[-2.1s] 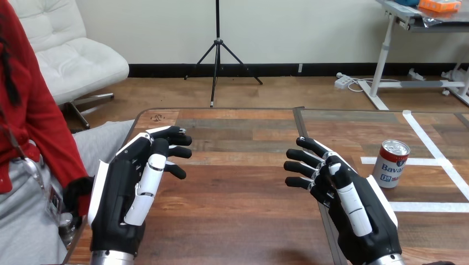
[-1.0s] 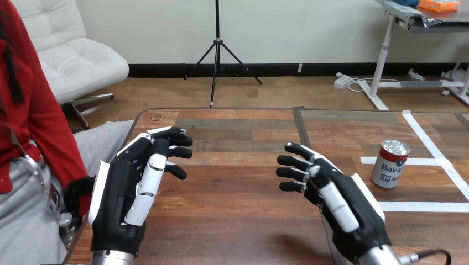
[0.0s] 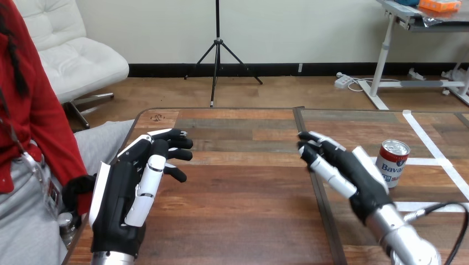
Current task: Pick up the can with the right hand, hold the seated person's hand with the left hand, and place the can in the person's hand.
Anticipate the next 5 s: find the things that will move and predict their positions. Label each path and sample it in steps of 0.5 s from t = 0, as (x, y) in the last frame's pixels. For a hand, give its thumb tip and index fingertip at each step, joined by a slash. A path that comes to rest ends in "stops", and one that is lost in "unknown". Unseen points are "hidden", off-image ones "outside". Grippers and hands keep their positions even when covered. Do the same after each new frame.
smartphone with grip: (68, 229) (68, 229) (68, 229) hidden hidden hidden hidden (73, 184) (75, 142) stops
right robot hand: (301, 148)/(299, 135) (312, 135)/(318, 121) (322, 123)/(338, 106) (346, 87)/(366, 72) (362, 59)/(384, 43) (368, 60)/(402, 37) (370, 79)/(417, 50) (370, 100)/(421, 69) (370, 111)/(423, 78) (369, 124)/(422, 89) (366, 136)/(417, 99)
human hand on the left: outside outside outside (69, 204)/(90, 206) (64, 204)/(84, 207) (68, 205)/(87, 208) (70, 201)/(87, 206) (58, 172)/(72, 180) (62, 139)/(78, 138) (66, 140)/(80, 138) (68, 143)/(80, 140)

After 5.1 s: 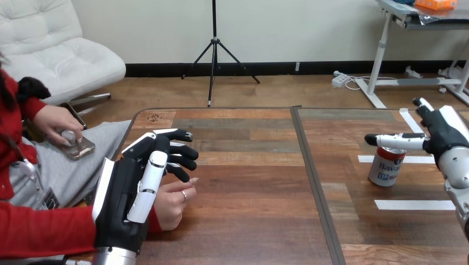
red and white can: (387, 162) (387, 162) (387, 162) (387, 162) (387, 163) (386, 165) (385, 167) (381, 169) (378, 172) (376, 173) (373, 173)
smartphone with grip: (75, 145) (66, 147) (57, 149) (52, 150) (52, 150) (53, 151) (55, 150) (59, 148) stops
left robot hand: (163, 137)/(191, 136) (163, 137)/(191, 137) (163, 137)/(191, 138) (163, 137)/(191, 140) (163, 137)/(191, 141) (163, 137)/(191, 143) (163, 137)/(191, 144) stops
right robot hand: (366, 138)/(415, 101) (361, 148)/(405, 114) (356, 159)/(394, 127) (354, 166)/(387, 136) (356, 170)/(386, 137) (359, 174)/(385, 139) (360, 175)/(384, 141) (360, 172)/(382, 143) (358, 171)/(380, 146) (354, 171)/(377, 148) (352, 171)/(374, 147)
human hand on the left: (69, 144)/(80, 140) (59, 143)/(71, 142) (49, 143)/(62, 145) (42, 143)/(57, 144) (42, 144)/(58, 139) (42, 146)/(59, 133) (41, 146)/(59, 133) (39, 143)/(59, 141) (45, 140)/(65, 141) (47, 142)/(67, 140) (43, 147)/(66, 142)

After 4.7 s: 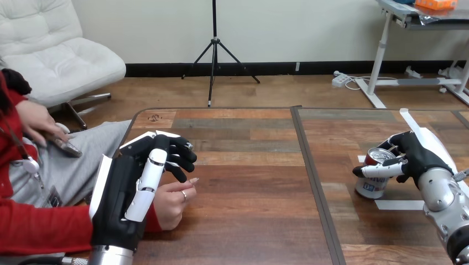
red and white can: (375, 173) (372, 172) (368, 171) (362, 165) (357, 157) (352, 149) stops
left robot hand: (163, 136)/(191, 146) (162, 136)/(191, 147) (160, 136)/(190, 148) (168, 141)/(187, 141) (181, 151)/(183, 129) (194, 160)/(178, 118) (195, 183)/(173, 116) (193, 200)/(173, 124) (189, 215)/(175, 142) (182, 224)/(172, 154) (173, 228)/(165, 161)
right robot hand: (353, 171)/(376, 148) (351, 171)/(372, 146) (346, 170)/(368, 144) (341, 165)/(361, 139) (336, 158)/(354, 131) (331, 151)/(347, 123) stops
human hand on the left: (45, 145)/(67, 141) (42, 148)/(66, 143) (44, 148)/(66, 143) (48, 158)/(68, 155) (53, 175)/(70, 175) (59, 192)/(72, 195) outside outside outside outside outside
human hand on the right: (197, 179)/(193, 187) (197, 179)/(193, 187) (197, 179)/(193, 187) (198, 180)/(194, 188) (198, 180)/(195, 188) (199, 180)/(196, 188) (200, 181)/(196, 189) (203, 183)/(196, 186) (210, 190)/(200, 185) (216, 197)/(205, 187) (219, 201)/(208, 190)

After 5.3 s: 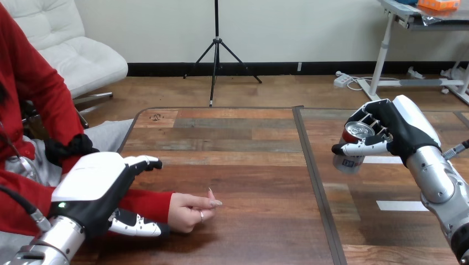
left robot hand: (168, 230)/(160, 165) (163, 237)/(159, 174) (158, 245)/(158, 182) (158, 247)/(162, 184) (158, 245)/(166, 183) (157, 240)/(161, 186) (157, 236)/(159, 187) (156, 230)/(156, 184) (153, 225)/(154, 183) (151, 224)/(151, 184) (148, 226)/(147, 185)
human hand on the right: (221, 204)/(210, 191) (218, 200)/(208, 190) (216, 196)/(207, 188) (209, 187)/(202, 187) (204, 181)/(199, 188) (204, 182)/(199, 188) (207, 184)/(202, 189) (215, 193)/(204, 190) (221, 201)/(207, 190) stops

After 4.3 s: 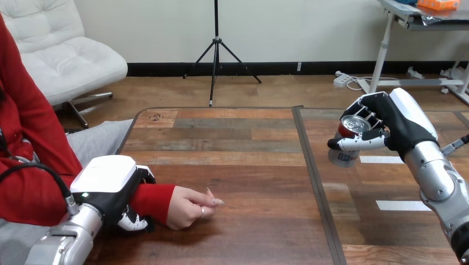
red and white can: (349, 141) (349, 141) (349, 140) (349, 140) (349, 140) (349, 140) (349, 140) (349, 140) (347, 141) (343, 143) (340, 144)
left robot hand: (152, 224)/(152, 184) (149, 225)/(149, 185) (147, 226)/(145, 185) (145, 227)/(142, 186) (146, 225)/(142, 186) (149, 224)/(142, 184) (150, 227)/(142, 184) (149, 227)/(140, 183) (150, 217)/(139, 177) (151, 214)/(140, 173) (152, 211)/(141, 171)
human hand on the right: (222, 202)/(209, 191) (220, 200)/(207, 191) (219, 199)/(206, 190) (218, 198)/(205, 190) (218, 197)/(206, 190) (218, 192)/(208, 190) (217, 188)/(212, 192) (215, 184)/(217, 191) (213, 173)/(225, 186) (214, 169)/(226, 180) (215, 166)/(227, 176)

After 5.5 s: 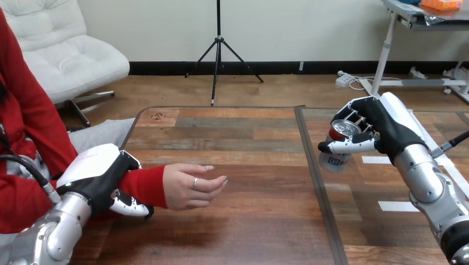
red and white can: (339, 146) (338, 147) (338, 148) (335, 149) (332, 150) (327, 151) (321, 153) (314, 155) (307, 156) (300, 158) (292, 161)
left robot hand: (152, 212)/(140, 171) (155, 209)/(143, 170) (159, 205)/(147, 166) (166, 203)/(154, 164) (174, 201)/(161, 162) (181, 199)/(169, 159) (189, 195)/(177, 157) (195, 193)/(183, 155) (202, 191)/(189, 153) (206, 190)/(192, 152) (207, 190)/(194, 153)
right robot hand: (319, 146)/(332, 122) (318, 148)/(331, 123) (317, 148)/(331, 124) (314, 149)/(328, 125) (312, 151)/(325, 126) (307, 152)/(320, 127) (301, 154)/(313, 130) (294, 155)/(306, 131) (287, 157)/(299, 133) (281, 159)/(291, 136) (275, 161)/(283, 138)
human hand on the right: (214, 168)/(226, 177) (215, 165)/(228, 175) (217, 162)/(231, 171) (223, 160)/(237, 168) (230, 158)/(243, 165) (237, 156)/(250, 163) (244, 153)/(259, 161) (250, 149)/(268, 161) (256, 145)/(276, 160) (259, 143)/(282, 162) (260, 143)/(285, 165)

